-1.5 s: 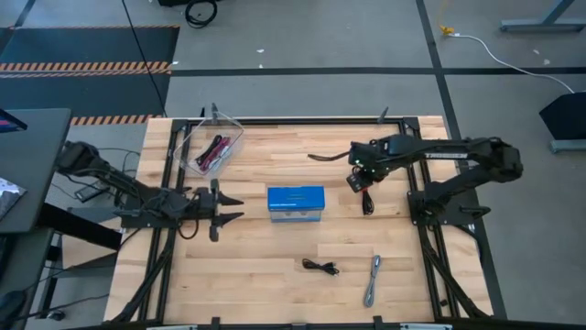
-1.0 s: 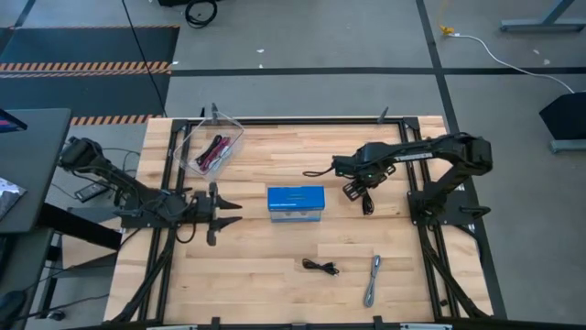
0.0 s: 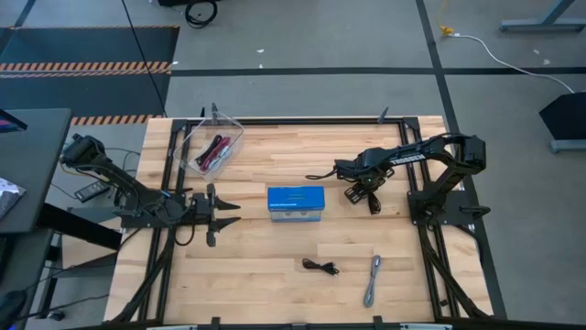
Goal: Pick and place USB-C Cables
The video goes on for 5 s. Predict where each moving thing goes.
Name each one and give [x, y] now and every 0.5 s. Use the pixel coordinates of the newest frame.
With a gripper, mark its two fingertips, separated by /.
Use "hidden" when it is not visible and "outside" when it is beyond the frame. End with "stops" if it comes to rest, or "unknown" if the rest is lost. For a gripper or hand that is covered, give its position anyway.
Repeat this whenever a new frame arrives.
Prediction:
black coiled cable: [371, 198] [353, 176] [335, 154] [316, 139] [300, 149] [294, 153] [293, 154] [292, 153] [287, 147] [258, 130] [229, 122]
robot's left gripper: [241, 208]/[241, 218] [241, 207]/[241, 218] [240, 198]/[241, 208] [248, 181]/[250, 191] [256, 157]/[259, 170] [283, 148]/[285, 161] [285, 145]/[288, 158] [289, 147]/[291, 153] [286, 146]/[287, 147] [261, 132]/[262, 133] [229, 118]/[229, 118]
robot's right gripper: [363, 193]/[371, 188] [364, 188]/[366, 187] [349, 159]/[351, 156] [318, 149]/[319, 146] [297, 153]/[298, 150] [291, 158]/[292, 154] [290, 157]/[291, 154] [289, 160]/[291, 154] [290, 160]/[292, 151] [294, 157]/[298, 145] [298, 160]/[302, 148]

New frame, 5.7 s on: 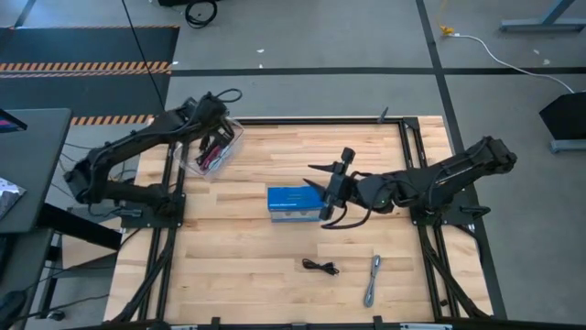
black coiled cable: [212, 139] [211, 148] [204, 159] [206, 161] [206, 161] [204, 160] [203, 155] stops
robot's left gripper: [216, 119]/[217, 119] [217, 133]/[218, 134] [212, 141]/[214, 143] [212, 133]/[218, 141] [235, 162]/[239, 170] [223, 155]/[227, 161] [220, 147]/[225, 154] [218, 146]/[222, 153] [221, 141]/[226, 148] [238, 161]/[242, 170] [241, 199]/[242, 210]
robot's right gripper: [304, 179]/[309, 166] [315, 170]/[321, 158] [316, 170]/[322, 158] [316, 171]/[322, 159] [316, 171]/[322, 159] [316, 172]/[322, 160] [316, 172]/[322, 160] [316, 172]/[322, 160] [317, 174]/[323, 162] [315, 191]/[319, 178] [320, 235]/[320, 222]

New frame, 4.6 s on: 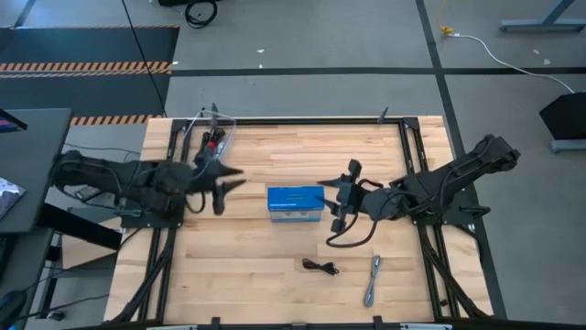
black bundled USB cable: [320, 267] [320, 267] [320, 267] [320, 267] [320, 267] [320, 267] [315, 265] [312, 271] [309, 281] [306, 291] [300, 293]
robot's left gripper: [243, 170]/[245, 179] [240, 207]/[241, 217] [236, 204]/[238, 213] [239, 205]/[242, 213] [240, 210]/[242, 219] [240, 210]/[242, 219] [241, 213]/[244, 221] [247, 218]/[249, 227] [249, 222]/[250, 234] stops
robot's right gripper: [313, 197]/[317, 184] [322, 243]/[321, 230] [330, 265]/[330, 254] [337, 280]/[337, 269] [335, 274]/[335, 267] [335, 271]/[335, 271] [336, 271]/[336, 271] [316, 266]/[316, 266] [325, 272]/[324, 266] [321, 293]/[312, 276] [311, 293]/[303, 279]

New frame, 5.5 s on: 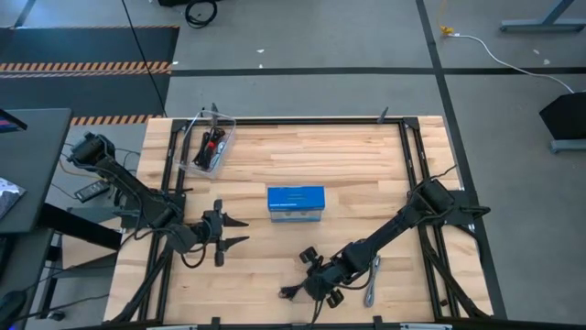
black bundled USB cable: [292, 291] [282, 272] [264, 246] [255, 234] [253, 231] [251, 227] [243, 211] [232, 187] [220, 163] [227, 154] [220, 144]
robot's left gripper: [249, 225]/[249, 237] [249, 225]/[249, 237] [251, 224]/[251, 238] [255, 214]/[255, 234] [258, 216]/[257, 237] [263, 226]/[262, 238] [260, 218]/[261, 221] [233, 166]/[235, 168] [217, 149]/[219, 150] [235, 155]/[237, 156] [219, 137]/[221, 138]
robot's right gripper: [308, 283]/[307, 282] [301, 266]/[301, 265] [284, 241]/[284, 240] [272, 231]/[272, 230] [271, 227]/[271, 227] [271, 228]/[271, 227] [273, 231]/[272, 222] [288, 250]/[288, 238] [320, 270]/[323, 258] [330, 273]/[333, 262] [331, 274]/[333, 262]

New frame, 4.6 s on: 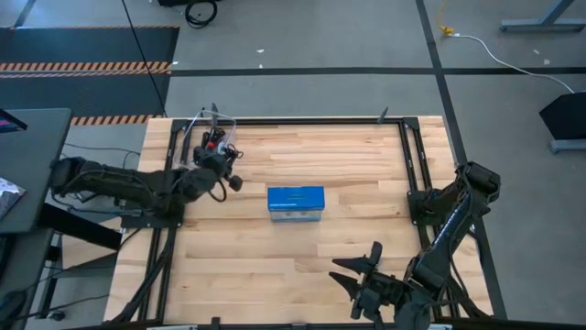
black bundled USB cable: [230, 153] [217, 141] hidden hidden hidden [217, 146] stops
gray bundled USB cable: [372, 281] [372, 281] [372, 281] [372, 281] [372, 281] [372, 281] [372, 281] [372, 281] [377, 280] [357, 259] [314, 249]
robot's left gripper: [235, 153]/[237, 154] [214, 135]/[216, 136] [207, 147]/[209, 148] [206, 147]/[216, 154] [214, 144]/[224, 151] [241, 164]/[246, 173] [247, 192]/[250, 202] [248, 194]/[250, 205] [247, 193]/[250, 204] [251, 201]/[252, 213] [255, 210]/[254, 223]
robot's right gripper: [330, 273]/[333, 261] [331, 274]/[334, 262] [326, 270]/[328, 258] [318, 267]/[319, 255] [319, 262]/[320, 250] [341, 287]/[339, 275] [369, 283]/[374, 275] [372, 285]/[379, 280] [372, 277]/[377, 273] [358, 266]/[359, 265] [310, 258]/[310, 256]

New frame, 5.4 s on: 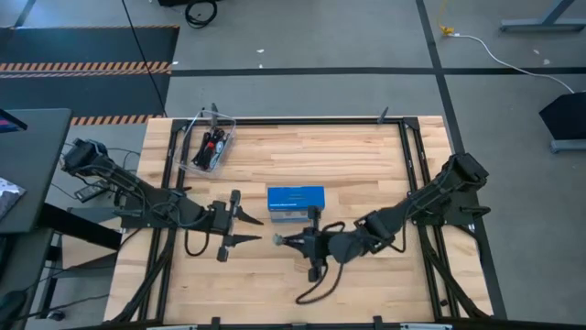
gray bundled USB cable: [279, 240] [275, 237] [272, 237] [271, 235] [270, 231] [267, 228] [265, 227] [251, 203] [227, 163] [213, 140] [213, 142]
robot's left gripper: [264, 224]/[262, 237] [270, 230]/[268, 243] [271, 232]/[269, 245] [272, 232]/[269, 245] [272, 224]/[271, 237] [278, 220]/[278, 233] [277, 219]/[278, 230] [269, 214]/[269, 216] [238, 170]/[239, 172] [216, 140]/[217, 141] [210, 134]/[211, 135]
robot's right gripper: [284, 242]/[284, 241] [279, 240]/[279, 238] [277, 240]/[277, 238] [276, 239]/[276, 237] [275, 237]/[275, 235] [271, 234]/[271, 232] [271, 234]/[271, 232] [272, 241]/[272, 234] [276, 251]/[276, 245] [284, 267]/[283, 260] [293, 271]/[292, 264]

